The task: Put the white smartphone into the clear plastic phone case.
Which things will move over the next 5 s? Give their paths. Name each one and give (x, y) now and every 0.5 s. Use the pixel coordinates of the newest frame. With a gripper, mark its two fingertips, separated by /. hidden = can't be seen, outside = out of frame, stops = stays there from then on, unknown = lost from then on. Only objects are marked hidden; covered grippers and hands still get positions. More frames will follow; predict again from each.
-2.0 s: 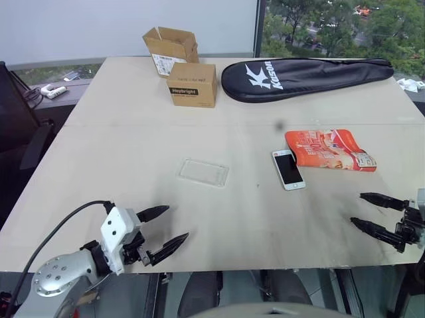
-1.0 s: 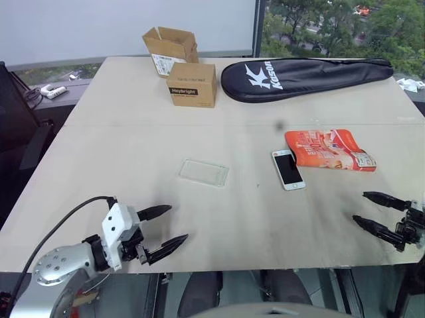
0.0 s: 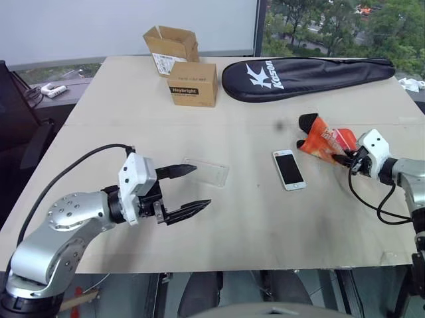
white smartphone: (288, 170) (287, 169) (285, 168) (289, 170) (289, 170) (289, 170) (289, 170) (289, 170) (289, 170) (290, 166) (293, 159)
clear plastic phone case: (203, 172) (201, 173) (199, 173) (203, 172) (203, 172) (206, 173) (248, 187) (249, 193) stops
orange snack bag: (330, 142) (359, 130) (387, 117) (404, 124) stops
left gripper: (197, 168)/(211, 200) (198, 163)/(213, 195) (199, 158)/(215, 190) (175, 162)/(189, 187) (191, 170)/(193, 191) (201, 183)/(201, 185) (242, 196)/(242, 200) (230, 181)/(232, 211) (214, 156)/(224, 186) (205, 154)/(220, 183) (202, 154)/(217, 183)
right gripper: (337, 152)/(331, 156) (354, 130)/(338, 141) (370, 107)/(345, 125) (319, 145)/(310, 166) (298, 172)/(292, 205) (294, 174)/(288, 208) (296, 158)/(282, 185) (295, 168)/(275, 185) (297, 173)/(278, 187) (301, 170)/(283, 183) (308, 162)/(292, 177)

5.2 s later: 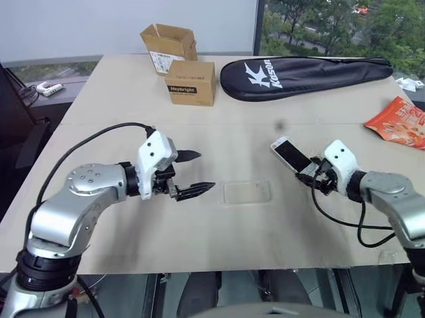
white smartphone: (294, 156) (274, 170) (267, 182) (263, 183) (259, 182) stops
left gripper: (201, 154)/(216, 184) (218, 150)/(222, 163) (236, 169)/(235, 171) (242, 183)/(240, 186) (245, 191)/(244, 193) (245, 192)/(244, 194) (244, 191)/(242, 193) (243, 191)/(242, 193) (244, 190)/(242, 193) (242, 186)/(241, 188) (240, 178)/(238, 181)
right gripper: (311, 159)/(295, 174) (290, 164)/(288, 187) (280, 169)/(285, 194) (276, 170)/(284, 193) (276, 173)/(283, 193) (271, 166)/(279, 194) (259, 158)/(270, 182) (259, 157)/(268, 179) (270, 159)/(272, 184) stops

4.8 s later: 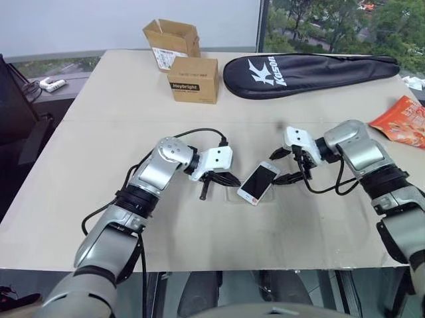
left gripper: (241, 184)/(240, 185) (238, 171)/(236, 174) (243, 171)/(242, 174) (251, 167)/(249, 170) (258, 165)/(257, 168) (262, 165)/(261, 168) (264, 165)/(263, 167) (269, 166)/(268, 168) (272, 172)/(271, 175) stops
right gripper: (269, 158)/(272, 182) (269, 157)/(272, 182) (276, 154)/(279, 179) (282, 173)/(283, 184) (279, 192)/(279, 194) (262, 198)/(263, 200) (255, 198)/(256, 201) (247, 198)/(248, 201) (242, 195)/(243, 197) stops

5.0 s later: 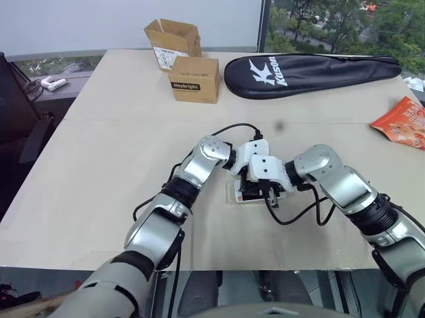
left gripper: (274, 175)/(272, 178) (274, 176)/(273, 178) (273, 166)/(272, 169) (258, 160)/(257, 163) (247, 175)/(246, 178) (242, 188)/(241, 191) (241, 192)/(239, 194) stops
right gripper: (242, 191)/(243, 194) (250, 180)/(250, 182) (269, 173)/(270, 176) (275, 182)/(275, 185) (275, 190)/(276, 193) (273, 193)/(274, 196) (276, 195)/(276, 197) (275, 207)/(276, 210) (269, 206)/(270, 209) (262, 203)/(262, 206) (253, 199)/(254, 202)

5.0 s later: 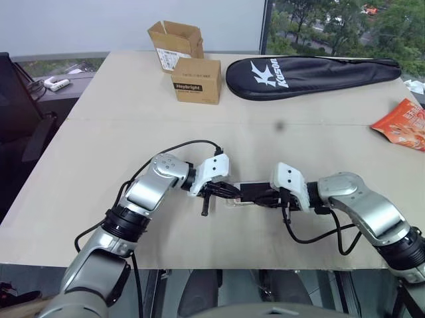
white smartphone: (259, 192) (259, 192) (259, 190) (258, 191) (263, 190) (271, 190) (277, 190) stops
clear plastic phone case: (251, 193) (251, 193) (251, 193) (250, 193) (255, 192) (265, 190) (271, 190) (272, 191) (274, 191) stops
left gripper: (243, 194)/(242, 197) (244, 194)/(242, 197) (244, 196)/(242, 199) (233, 177)/(232, 180) (227, 181)/(226, 184) (237, 184)/(236, 187) (244, 186)/(242, 189) (246, 187)/(244, 190) (248, 188)/(246, 190) stops
right gripper: (253, 199)/(254, 202) (251, 200)/(252, 203) (250, 197)/(251, 200) (287, 176)/(288, 178) (296, 177)/(297, 180) (293, 184)/(294, 186) (300, 185)/(300, 188) (307, 185)/(308, 188) (302, 188)/(303, 190) stops

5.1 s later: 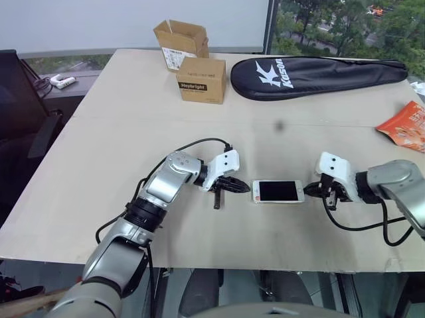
orange snack bag: (412, 129) (408, 127) (408, 127) (411, 128) (407, 126) (407, 126) (407, 126) (405, 127) (402, 131) (398, 136) (398, 136)
left gripper: (250, 189)/(249, 191) (249, 188)/(248, 191) (253, 172)/(252, 174) (268, 183)/(267, 185) (263, 185)/(262, 188) (263, 186)/(262, 188) (262, 187)/(261, 189) (262, 187)/(261, 190) (262, 189)/(261, 191) (261, 193)/(260, 195) (262, 193)/(260, 195)
right gripper: (303, 189)/(303, 192) (299, 189)/(299, 191) (305, 178)/(306, 181) (290, 179)/(290, 182) (292, 180)/(292, 182) (299, 181)/(298, 183) (301, 182)/(300, 184) (298, 179)/(298, 182) (294, 186)/(294, 189) (292, 189)/(292, 192) (292, 189)/(292, 192)

